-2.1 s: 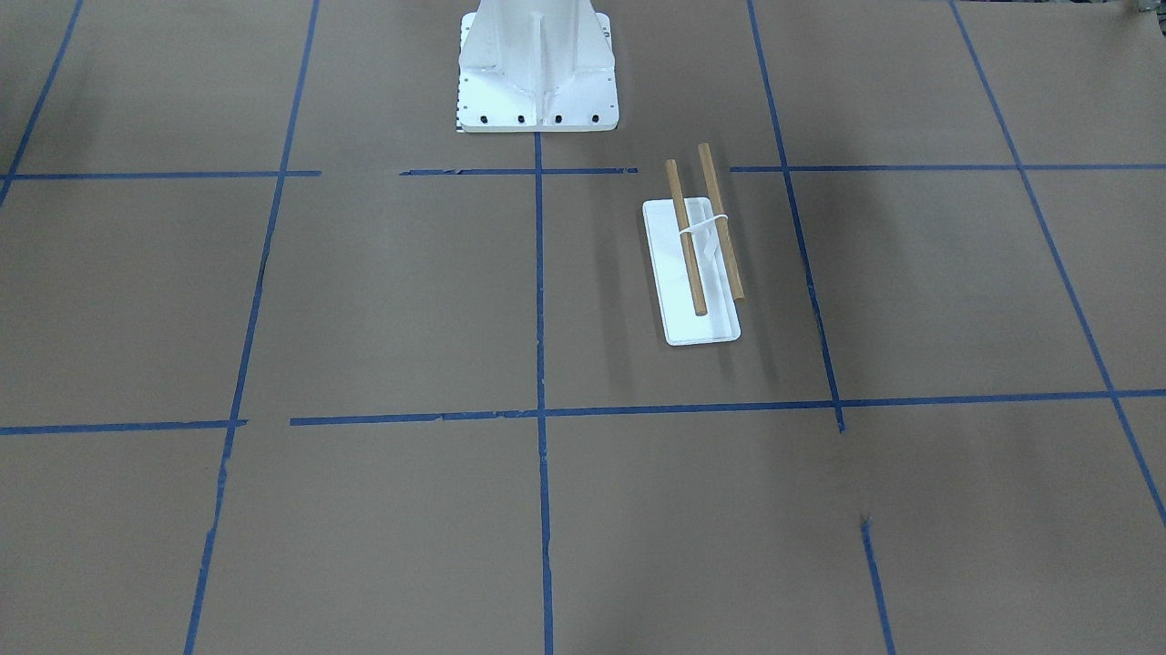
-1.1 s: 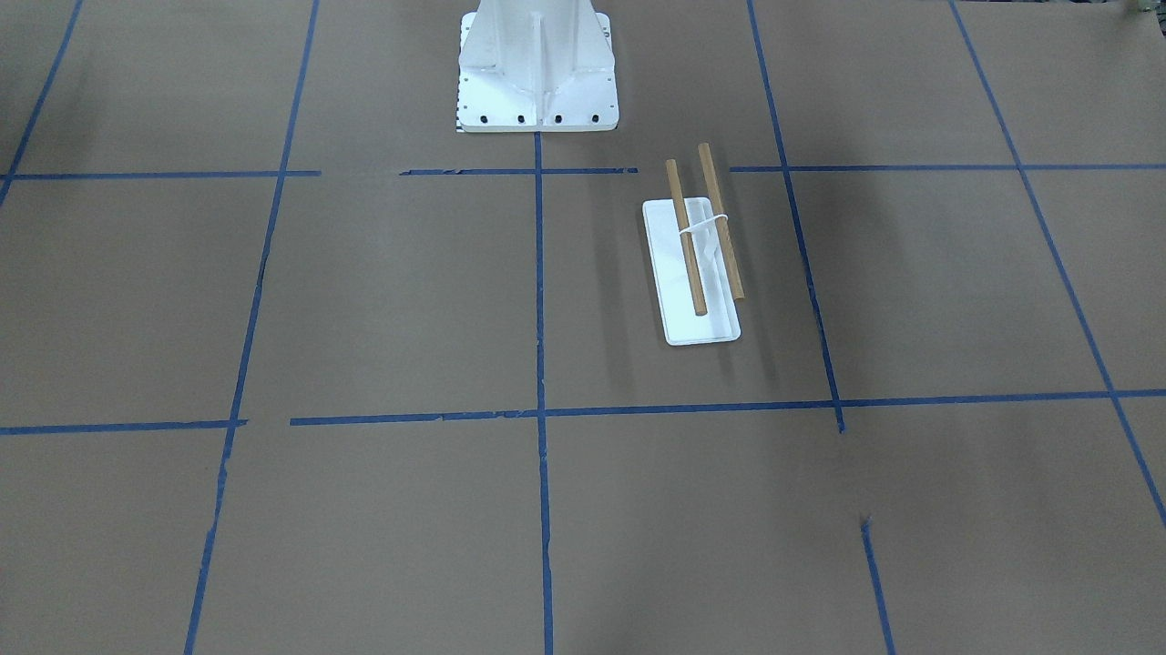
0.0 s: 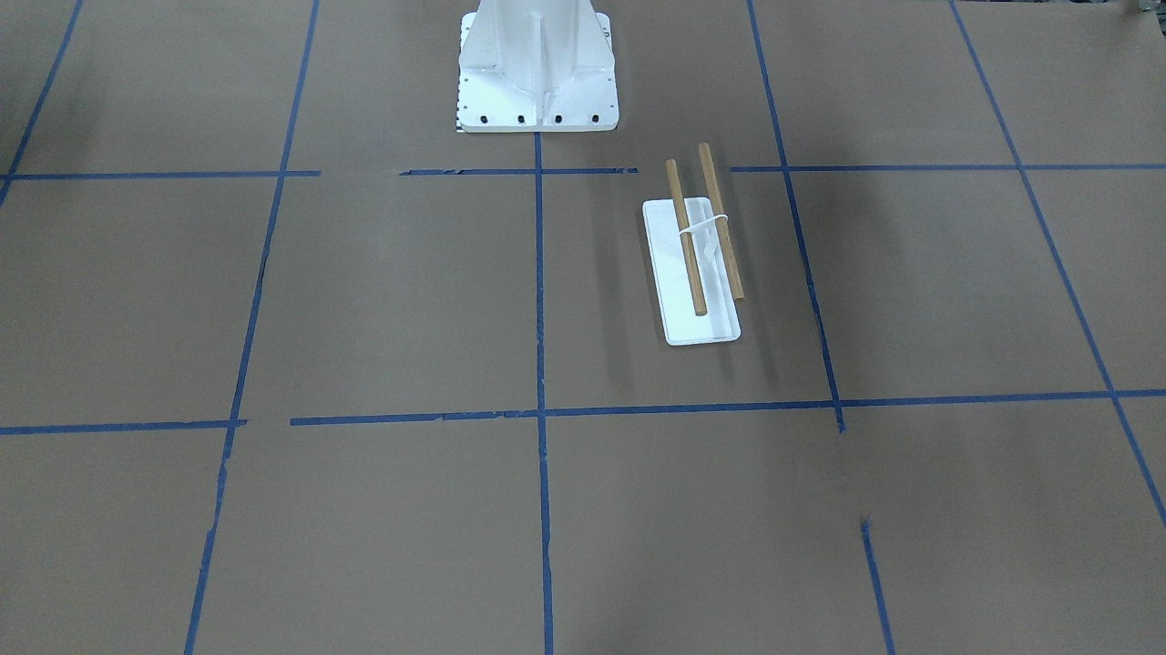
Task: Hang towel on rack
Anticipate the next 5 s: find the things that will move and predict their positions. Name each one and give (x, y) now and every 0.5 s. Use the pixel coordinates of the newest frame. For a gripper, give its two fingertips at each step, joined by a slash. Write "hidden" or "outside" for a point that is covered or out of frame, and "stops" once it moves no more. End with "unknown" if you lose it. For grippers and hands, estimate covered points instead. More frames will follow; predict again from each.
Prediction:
purple towel: hidden hidden hidden hidden (84, 444) (273, 404) (399, 360) (470, 326) (502, 283) (509, 270) (508, 268)
robot's left gripper: outside outside outside outside outside/(1117, 301) (951, 319)/(902, 309) (770, 296)/(729, 299) (627, 278)/(583, 287) (593, 284)/(548, 295) (586, 284)/(540, 295) (577, 277)/(530, 288)
robot's right gripper: outside outside outside outside outside (230, 352)/(227, 354) (398, 293)/(395, 295) (466, 257)/(463, 259) (500, 209)/(497, 211) (512, 194)/(509, 196) (512, 192)/(510, 194)

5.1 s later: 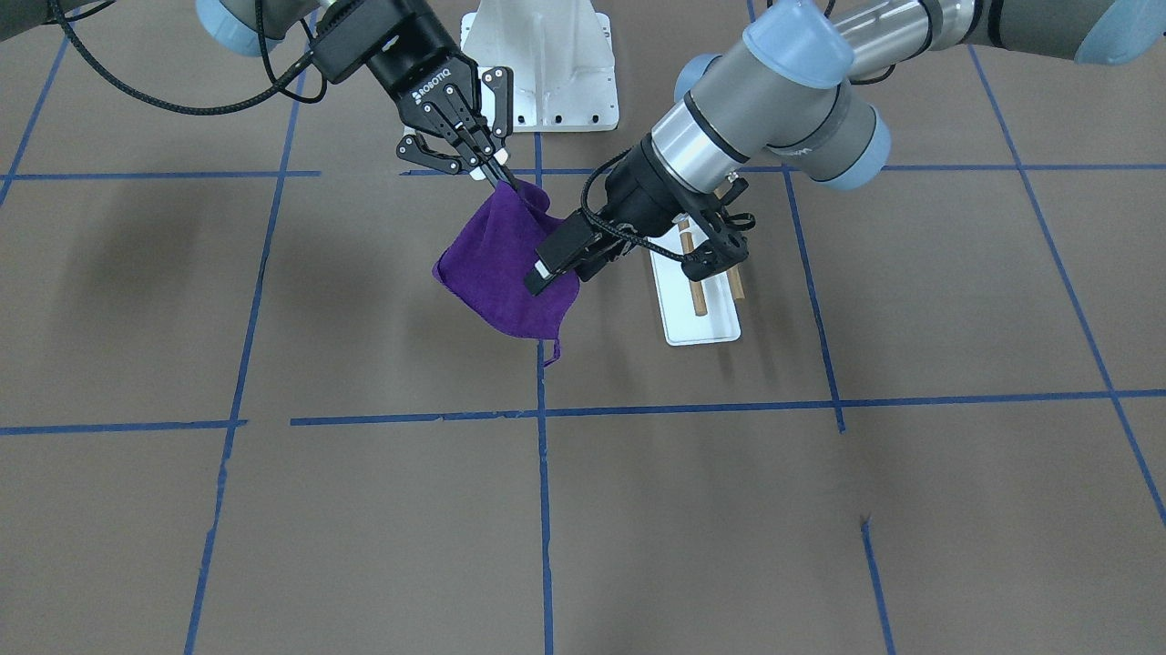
purple towel: (508, 267) (502, 267) (496, 266) (500, 266) (507, 269) (527, 277) (547, 285) (545, 253) (577, 234) (639, 227) (700, 220)
robot's left gripper: (576, 277)/(529, 287) (570, 278)/(528, 287) (548, 284)/(539, 286) (547, 285)/(546, 285) (561, 287)/(560, 287) (560, 259)/(559, 259) (563, 232)/(562, 232) (565, 199)/(564, 199) (611, 162)/(610, 162) (649, 139)/(648, 140) (746, 163)/(745, 163)
robot's right gripper: (512, 192)/(509, 194) (512, 192)/(509, 194) (512, 192)/(509, 194) (511, 189)/(508, 192) (525, 158)/(479, 193) (464, 139)/(397, 187) (317, 201)/(243, 229) (196, 232)/(108, 245) (25, 212)/outside outside outside

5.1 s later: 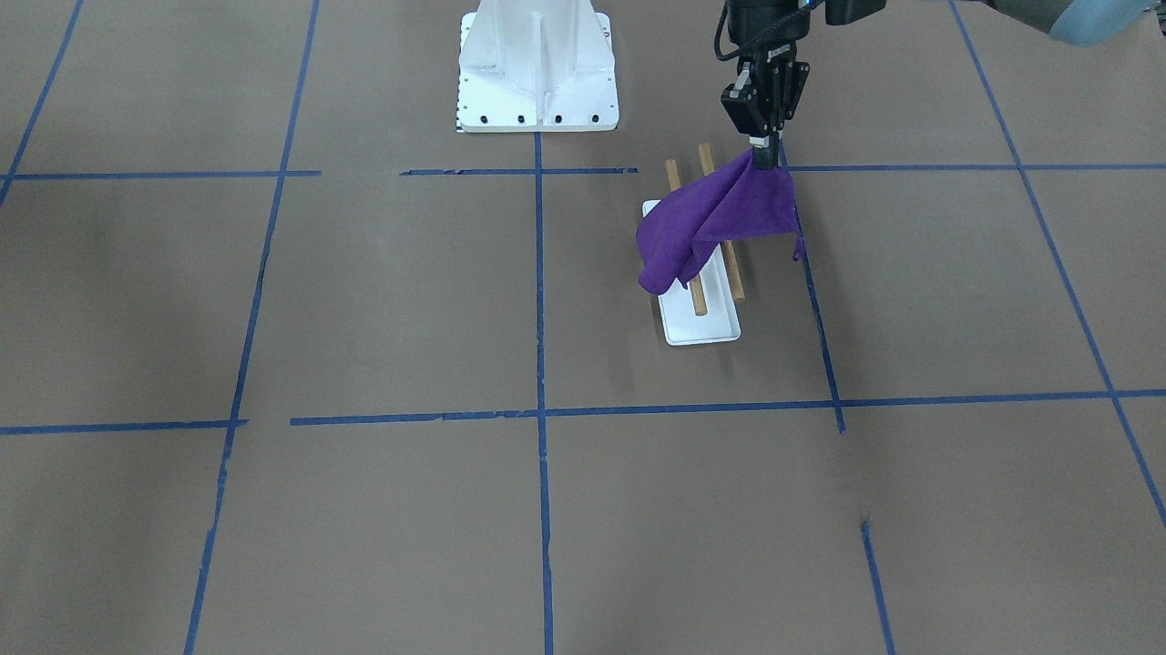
purple towel: (712, 218) (699, 236) (691, 247) stops
robot's left gripper: (765, 169)/(764, 170) (829, 206)/(828, 207) (841, 208)/(821, 223) (874, 188)/(810, 219) (956, 234)/(875, 256) (1081, 279)/(988, 287) outside/(1132, 270) outside outside outside outside

